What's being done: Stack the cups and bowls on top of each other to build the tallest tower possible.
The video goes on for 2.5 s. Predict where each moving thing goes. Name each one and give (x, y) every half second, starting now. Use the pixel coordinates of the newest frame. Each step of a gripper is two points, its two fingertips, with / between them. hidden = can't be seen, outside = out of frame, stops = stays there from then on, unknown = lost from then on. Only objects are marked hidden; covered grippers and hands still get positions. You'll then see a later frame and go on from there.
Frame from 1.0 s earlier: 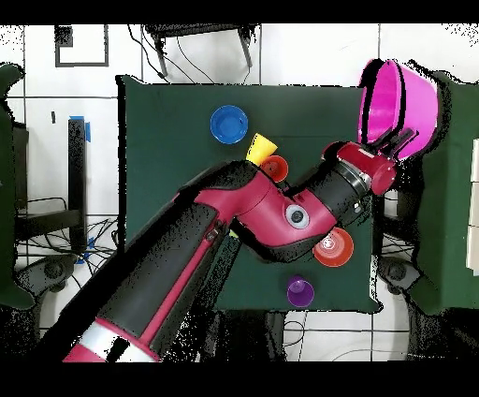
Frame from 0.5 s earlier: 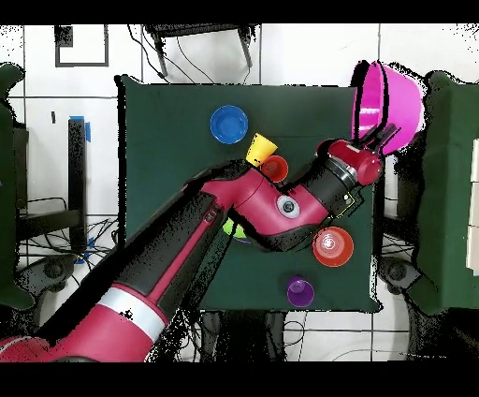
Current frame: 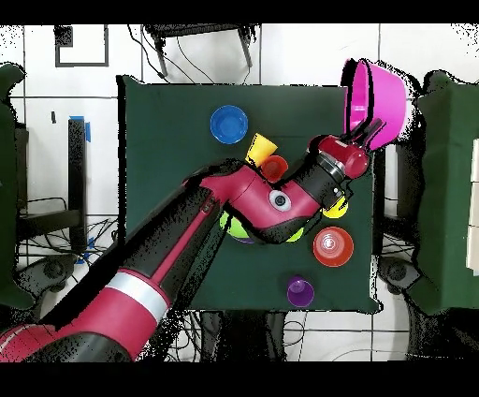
large pink bowl: (377, 103) (368, 99) (357, 93) (340, 94) (321, 99) (318, 110)
gripper: (376, 120)/(376, 120) (367, 114)/(367, 114) (356, 109)/(356, 109) (338, 110)/(338, 110) (311, 110)/(311, 110) (314, 126)/(314, 126)

